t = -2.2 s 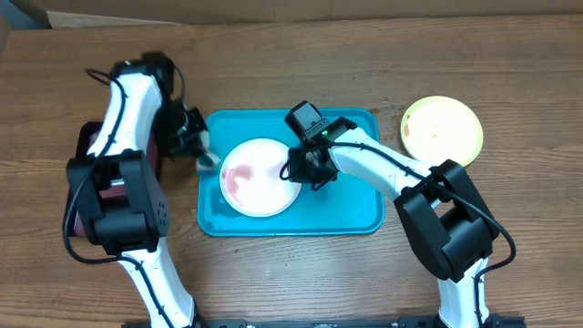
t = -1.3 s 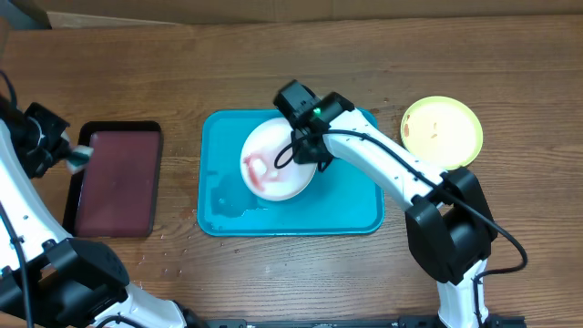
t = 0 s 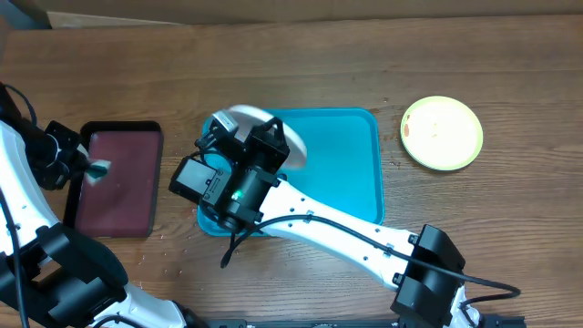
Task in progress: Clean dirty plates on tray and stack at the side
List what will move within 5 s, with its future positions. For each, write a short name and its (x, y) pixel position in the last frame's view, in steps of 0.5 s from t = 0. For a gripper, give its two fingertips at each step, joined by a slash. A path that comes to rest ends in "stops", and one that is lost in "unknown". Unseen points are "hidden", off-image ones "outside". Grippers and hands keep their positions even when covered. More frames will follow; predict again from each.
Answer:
white plate: (265, 138) (272, 159) (281, 166) (281, 163) (276, 165) (271, 165) (277, 167) (278, 167) (278, 167) (276, 164) (277, 160)
green sponge: (96, 169) (147, 137) (224, 129) (265, 149) (264, 163) (240, 153) (231, 132) (249, 141) (269, 167) (223, 160) (159, 154)
robot's left gripper: (88, 166)/(88, 166) (140, 130)/(140, 130) (231, 122)/(232, 122) (266, 146)/(266, 146) (259, 157)/(259, 157) (227, 145)/(228, 145) (215, 121)/(215, 121) (256, 125)/(256, 125) (269, 162)/(269, 162) (231, 156)/(231, 156) (180, 110)/(181, 110)
robot's right gripper: (282, 123)/(282, 123) (328, 141)/(328, 141) (320, 170)/(320, 170) (320, 169)/(320, 169) (319, 173)/(319, 173) (312, 172)/(312, 172) (321, 173)/(321, 173) (320, 171)/(320, 171) (320, 170)/(320, 170) (313, 172)/(313, 172) (320, 175)/(320, 175)

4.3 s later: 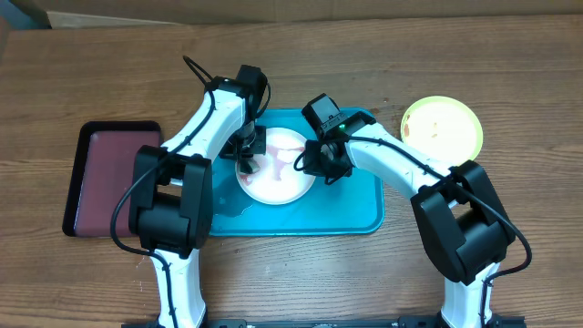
white plate: (276, 166) (277, 162) (278, 157) (295, 150) (294, 151) (294, 151) (289, 154) (284, 157) (294, 144) (296, 113) (283, 107)
green sponge: (249, 163) (185, 156) (121, 149) (111, 163) (115, 162) stops
robot's left gripper: (240, 158)/(241, 158) (209, 133)/(209, 133) (111, 137)/(111, 136) (103, 159)/(104, 159) (109, 158)/(109, 158) stops
robot's right gripper: (318, 170)/(318, 170) (318, 174)/(318, 174) (312, 146)/(312, 146) (284, 114)/(284, 114) (322, 115)/(359, 106) (348, 132)/(368, 137) (320, 146)/(340, 148) (327, 152)/(335, 153) (335, 159)/(335, 159) (333, 103)/(333, 103) (307, 107)/(307, 107)

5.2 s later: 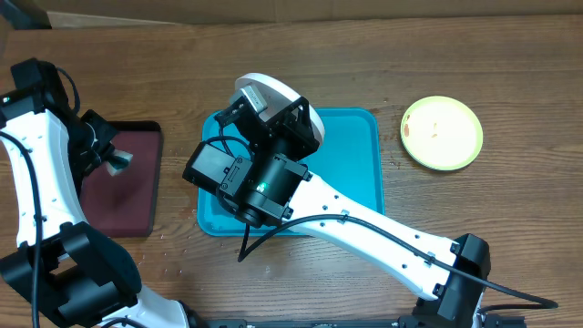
white plate: (280, 110) (351, 89) (424, 85) (458, 113) (442, 133) stops
green sponge: (117, 161) (117, 161) (117, 161) (117, 161) (116, 157) (117, 160) (121, 178) (122, 186) stops
robot's left gripper: (110, 156)/(110, 156) (110, 156)/(110, 156) (109, 156)/(110, 155) (109, 156)/(110, 155) (109, 153)/(109, 153) (113, 153)/(114, 152) (116, 180)/(131, 166) (97, 169)/(128, 135) (116, 175)/(122, 170) (127, 190)/(127, 189) (102, 168)/(103, 167)
robot's right gripper: (308, 104)/(308, 104) (357, 97)/(357, 97) (497, 103)/(497, 103) (490, 144)/(491, 144) (436, 135)/(453, 150) (317, 160)/(343, 161) (288, 173)/(315, 171) (288, 169)/(315, 167) (289, 165)/(318, 163) stops

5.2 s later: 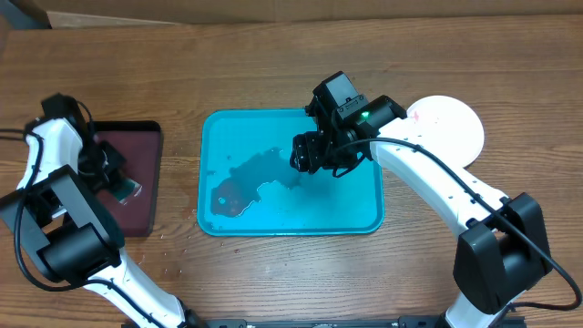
robot's left gripper: (112, 185)/(113, 184) (120, 182)/(121, 182) (128, 191)/(129, 190) (123, 192)/(128, 187) (105, 180)/(110, 176) (111, 196)/(121, 188) (63, 146)/(95, 113) (105, 169)/(142, 137) (144, 201)/(188, 178) (146, 206)/(191, 183) (147, 206)/(191, 182)
robot's right gripper: (293, 165)/(322, 162) (295, 168)/(324, 165) (295, 167)/(324, 164) (295, 167)/(325, 164) (295, 167)/(325, 164) (294, 168)/(328, 165) (302, 164)/(340, 159) (351, 192)/(397, 184) (377, 193)/(428, 185) (388, 201)/(443, 194) (386, 201)/(441, 194)

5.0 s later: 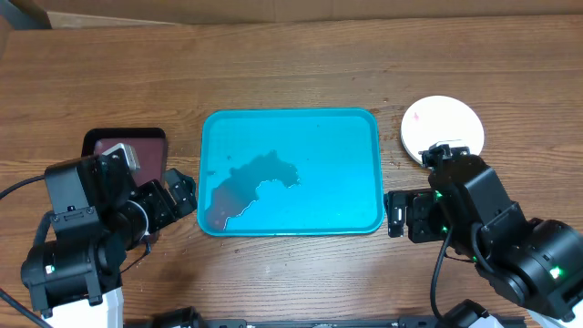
robot's left gripper: (147, 206)/(191, 182) (149, 205)/(192, 180) (152, 204)/(194, 179) (156, 204)/(196, 178) (158, 205)/(198, 178) (159, 205)/(199, 179) (159, 205)/(199, 179) (160, 205)/(199, 179) (160, 205)/(199, 179) (149, 210)/(191, 184) (156, 179)/(202, 167)
robot's right gripper: (386, 201)/(441, 194) (393, 196)/(448, 193) (438, 187)/(485, 194) (426, 186)/(469, 181) (428, 183)/(470, 180) (426, 185)/(474, 182) (427, 185)/(475, 182) stops

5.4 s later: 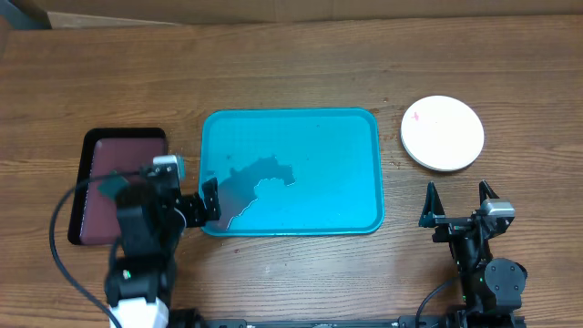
robot's left gripper: (168, 185)/(213, 181) (169, 185)/(214, 185) (168, 194)/(214, 194) (173, 190)/(220, 194) (166, 192)/(214, 193) stops

